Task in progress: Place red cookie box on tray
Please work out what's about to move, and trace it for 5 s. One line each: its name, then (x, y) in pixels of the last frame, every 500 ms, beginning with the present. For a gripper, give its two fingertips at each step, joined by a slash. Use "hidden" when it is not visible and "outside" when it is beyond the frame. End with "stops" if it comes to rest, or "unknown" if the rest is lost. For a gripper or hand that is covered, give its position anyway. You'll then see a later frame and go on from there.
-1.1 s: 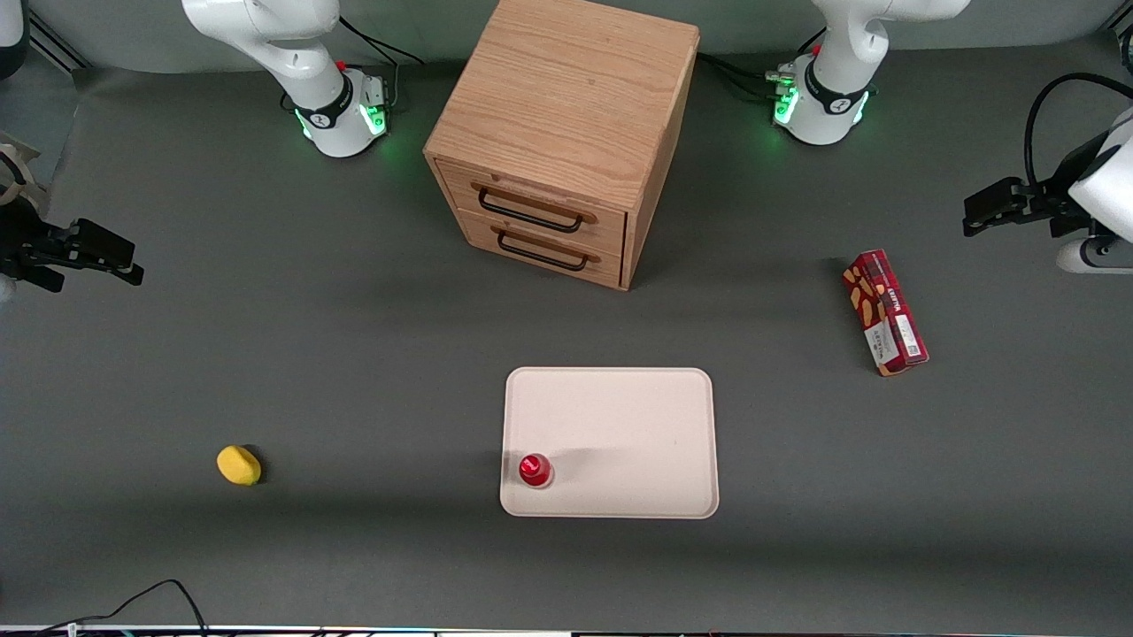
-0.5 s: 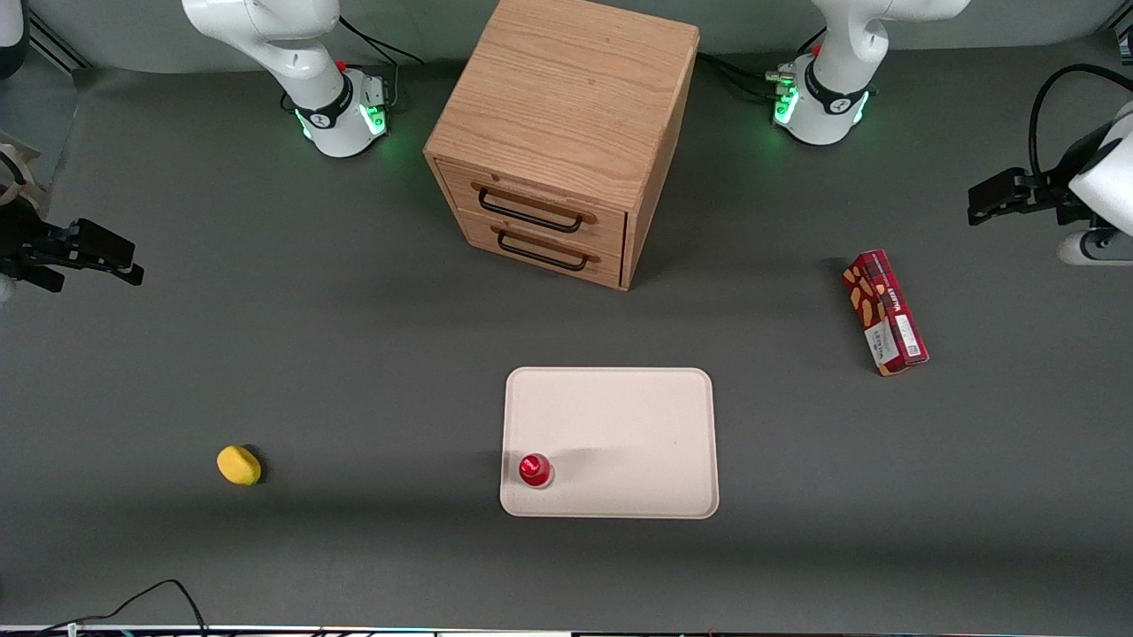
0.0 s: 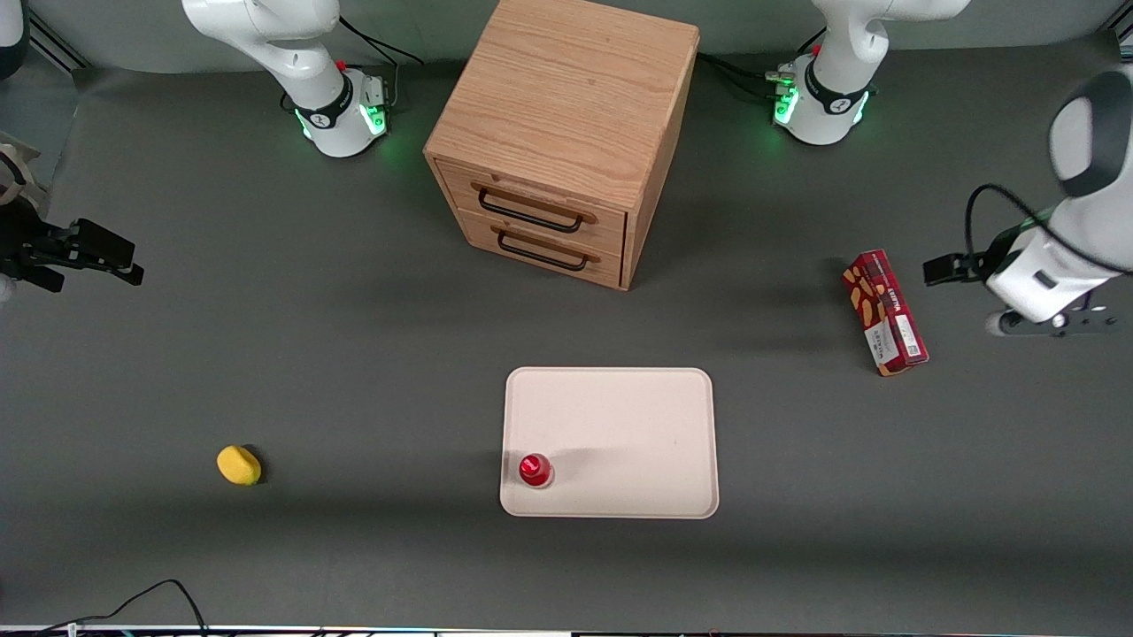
red cookie box: (885, 311) (885, 311) (885, 311) (885, 310) (882, 300) (844, 292) (794, 285) (741, 296) (674, 379) (658, 399) (663, 416)
gripper: (932, 278)/(998, 275) (892, 311)/(946, 307) (872, 327)/(920, 322) (879, 328)/(900, 326) (880, 320)/(895, 319) (945, 264)/(965, 263) (952, 207)/(977, 208) (723, 330)/(742, 325) (677, 400)/(694, 394) (661, 422)/(677, 417) (666, 435)/(682, 430)

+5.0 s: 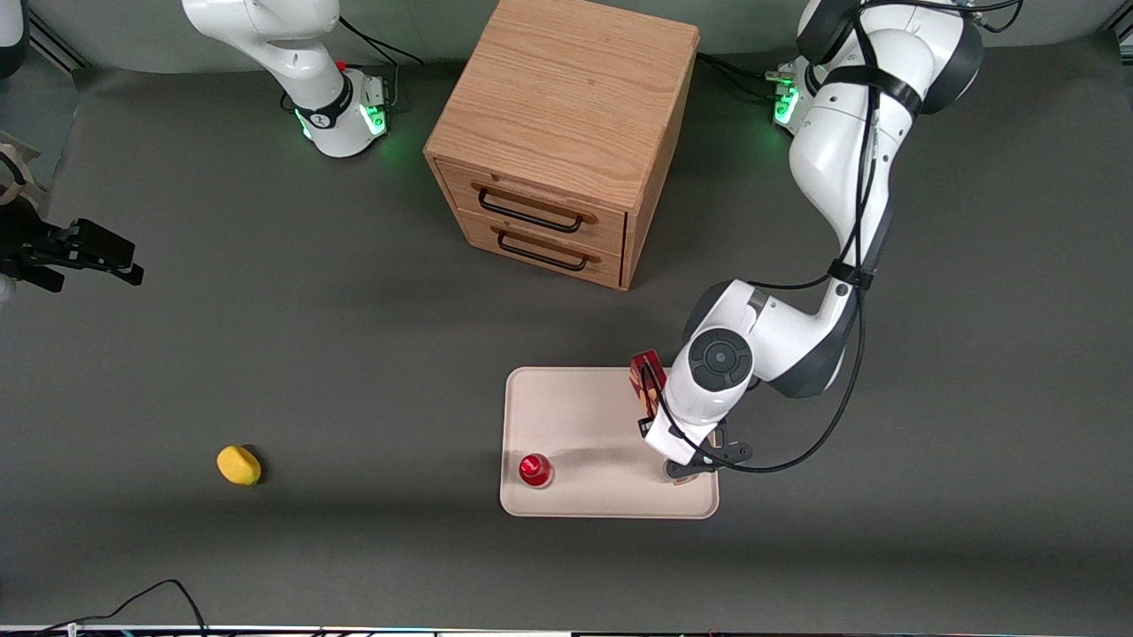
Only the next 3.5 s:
gripper: (666, 435)/(682, 430) (666, 441)/(682, 437) (666, 447)/(685, 443) (662, 453)/(701, 444) (665, 431)/(716, 419) (708, 363)/(770, 350) (833, 270)/(909, 266) (954, 196)/(1032, 201)

